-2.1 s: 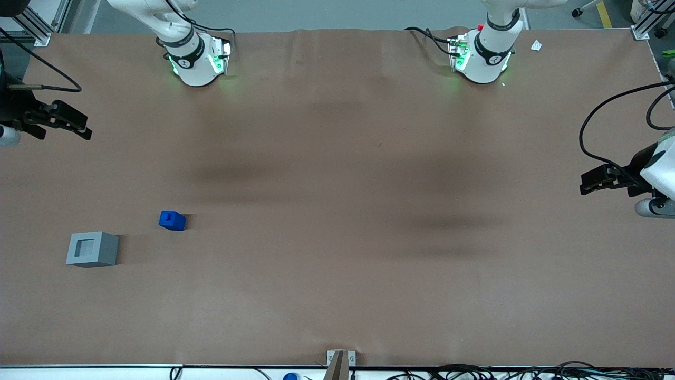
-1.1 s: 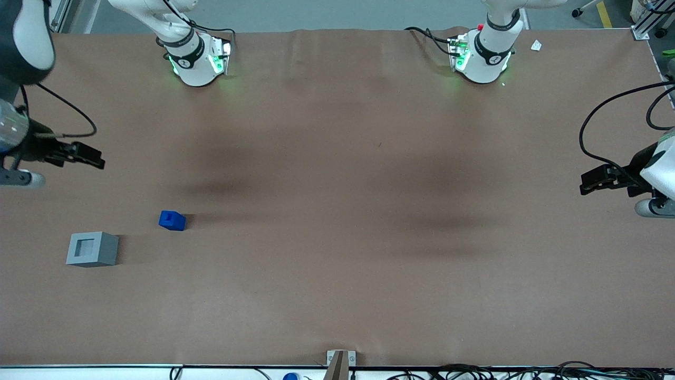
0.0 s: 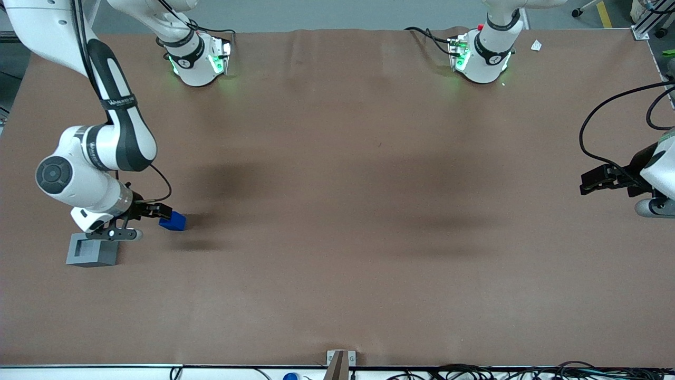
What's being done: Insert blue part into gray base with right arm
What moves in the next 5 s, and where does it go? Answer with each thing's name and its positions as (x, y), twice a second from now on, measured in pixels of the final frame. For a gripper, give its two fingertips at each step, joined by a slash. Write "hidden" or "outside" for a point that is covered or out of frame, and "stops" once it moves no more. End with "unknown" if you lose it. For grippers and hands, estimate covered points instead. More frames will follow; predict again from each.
blue part: (172, 221) (171, 222) (171, 223) (168, 224) (123, 224) (83, 225) (71, 234) (69, 243) stops
gripper: (140, 217)/(168, 217) (153, 218)/(179, 218) (160, 220)/(181, 220) (159, 221)/(175, 221) (114, 219)/(130, 220) (70, 224)/(88, 223) (61, 233)/(78, 232) (56, 242)/(73, 241) (60, 245)/(77, 244) stops

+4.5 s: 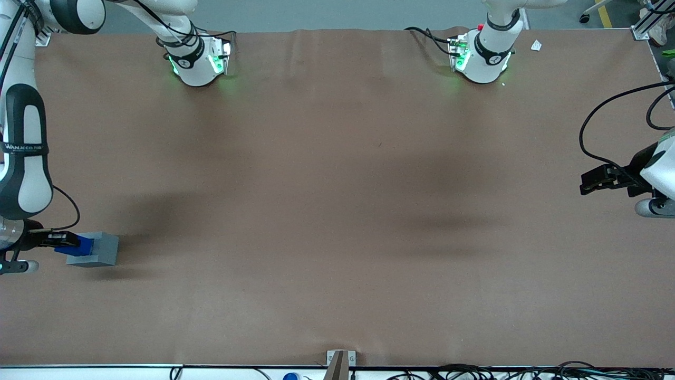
gripper: (62, 245)/(79, 244) (62, 246)/(79, 245) (62, 245)/(79, 244) (62, 245)/(79, 244) (64, 246)/(81, 245) (66, 246)/(82, 245) (57, 247)/(88, 245) (38, 238)/(72, 238) (36, 188)/(72, 193) (28, 135)/(67, 139) (42, 115)/(83, 116)

